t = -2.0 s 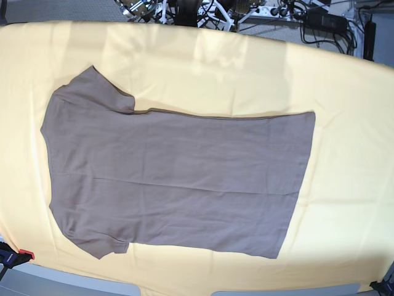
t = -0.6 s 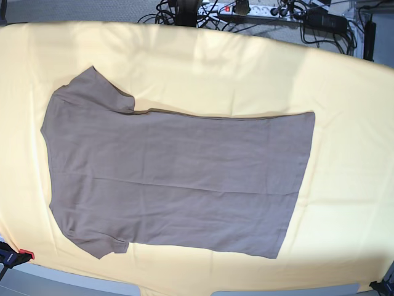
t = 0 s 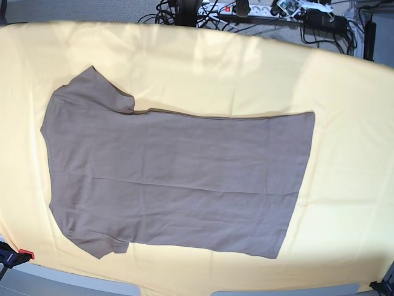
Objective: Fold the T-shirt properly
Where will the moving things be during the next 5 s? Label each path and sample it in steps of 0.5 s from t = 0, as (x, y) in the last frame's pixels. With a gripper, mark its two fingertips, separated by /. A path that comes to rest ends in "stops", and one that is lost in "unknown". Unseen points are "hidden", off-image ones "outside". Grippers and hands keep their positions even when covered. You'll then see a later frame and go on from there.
grey-brown T-shirt: (169, 173) (169, 173) (169, 173) (169, 173) (169, 173) (169, 175) (162, 167) (155, 152) (156, 138) (157, 125) (157, 124)
robot's left gripper: (275, 7)/(275, 7) (288, 40)/(288, 40) (296, 97)/(296, 97) (311, 130)/(305, 110) (296, 138)/(293, 117) (296, 135)/(294, 119) (294, 128)/(294, 126) (296, 103)/(296, 101) (306, 66)/(306, 64) (302, 69)/(302, 68) (283, 100)/(283, 98)
robot's right gripper: outside (85, 17)/(84, 18) (116, 67)/(115, 68) (119, 66)/(109, 76) (113, 68)/(98, 81) (104, 78)/(90, 93) (74, 87)/(73, 89) (52, 61)/(51, 63) (57, 29)/(56, 31) (52, 45)/(50, 47) (68, 76)/(66, 78)

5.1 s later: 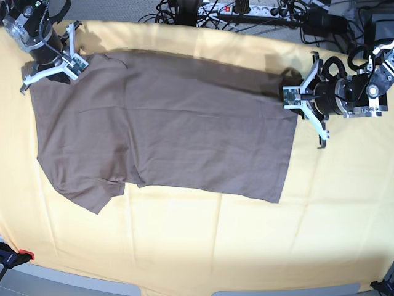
grey-brown T-shirt: (157, 125) (157, 130) (158, 133) stops
robot's left gripper: (285, 108)/(285, 107) (287, 125)/(287, 124) (285, 138)/(282, 115) (297, 123)/(296, 99) (295, 122)/(295, 98) (295, 107)/(296, 81) (295, 109)/(296, 84) (300, 112)/(300, 88) (291, 112)/(291, 93) (290, 115)/(289, 112) (289, 117)/(289, 115)
robot's right gripper: (70, 80)/(69, 82) (65, 99)/(64, 100) (66, 115)/(46, 132) (76, 68)/(60, 91) (57, 68)/(42, 89) (56, 64)/(43, 82) (52, 64)/(37, 85) (46, 60)/(33, 82) (48, 61)/(34, 83) (50, 61)/(36, 82) (40, 77)/(39, 79)

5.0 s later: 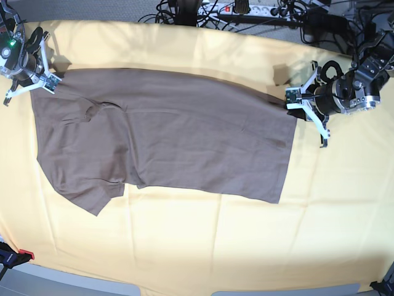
grey-brown T-shirt: (156, 134) (157, 128) (158, 111) (157, 105) stops
robot's left gripper: (289, 117)/(289, 115) (299, 101)/(299, 99) (303, 71)/(303, 69) (306, 77)/(309, 57) (313, 111)/(313, 88) (319, 161)/(310, 146) (301, 169)/(290, 164) (274, 156)/(272, 154) (275, 161)/(274, 160) stops
robot's right gripper: (40, 77)/(39, 79) (42, 55)/(41, 57) (30, 45)/(29, 47) (33, 32)/(24, 52) (22, 56)/(11, 78) (19, 86)/(3, 105) (20, 89)/(4, 107) (37, 103)/(18, 119) (38, 171)/(22, 169) (56, 170)/(47, 164) (53, 166)/(52, 165)

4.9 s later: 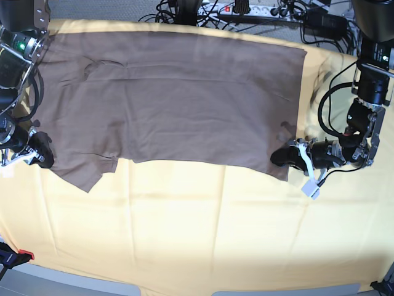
grey-brown T-shirt: (158, 102) (161, 113) (159, 122) (157, 121) (155, 103) (155, 100) (155, 99) stops
robot's left gripper: (274, 162)/(274, 161) (277, 176)/(276, 175) (262, 190)/(261, 189) (257, 178)/(256, 177) (284, 148)/(284, 148) (290, 137)/(289, 137) (289, 119)/(289, 118) (292, 120)/(285, 108) (291, 112)/(284, 100) (291, 113)/(284, 101) (289, 116)/(283, 104)
robot's right gripper: (55, 166)/(52, 164) (49, 182)/(48, 181) (58, 187)/(57, 187) (45, 177)/(44, 177) (37, 145)/(36, 145) (36, 142)/(35, 142) (34, 140)/(33, 140) (41, 158)/(27, 161) (67, 154)/(50, 158) (80, 155)/(71, 156) (78, 153)/(77, 154)

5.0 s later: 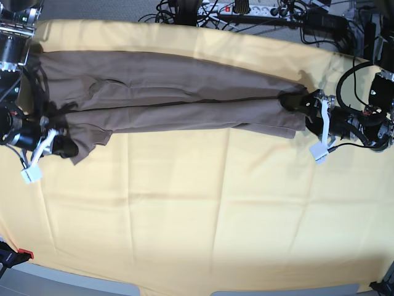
robot's left gripper: (289, 116)/(283, 104) (290, 116)/(283, 104) (291, 123)/(284, 111) (313, 156)/(305, 143) (349, 188)/(340, 178) (348, 184)/(339, 174) (348, 183)/(339, 173) (349, 182)/(340, 173) (335, 125)/(324, 118) (312, 115)/(302, 112) (281, 108)/(271, 104)
robot's right gripper: (78, 153)/(77, 154) (77, 102)/(76, 103) (73, 88)/(61, 100) (64, 81)/(53, 93) (47, 124)/(46, 124) (88, 90)/(87, 91) (64, 85)/(64, 85) (58, 101)/(57, 101) (64, 100)/(63, 100) stops

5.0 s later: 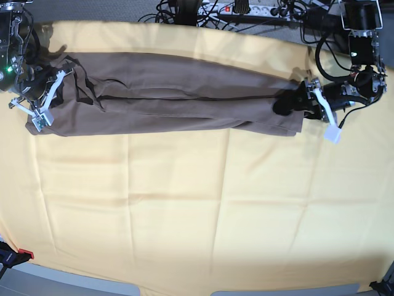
grey-brown T-shirt: (157, 97) (163, 97) (172, 99) (182, 102) (181, 103) (175, 103) (155, 102) (146, 101) stops
robot's left gripper: (281, 108)/(271, 104) (290, 111)/(289, 110) (302, 114)/(301, 113) (311, 119)/(310, 118) (304, 122)/(303, 122) (284, 135)/(283, 134) (208, 120)/(207, 119) (190, 126)/(181, 111) (201, 122)/(201, 122) (283, 140)/(283, 140) (291, 136)/(291, 136)
robot's right gripper: (64, 100)/(63, 101) (64, 100)/(64, 101) (79, 111)/(68, 118) (79, 107)/(69, 114) (87, 100)/(86, 101) (87, 100)/(86, 100) (87, 98)/(86, 99) (97, 93)/(81, 102) (82, 116)/(64, 124) (56, 101)/(39, 99) (88, 89)/(77, 90)

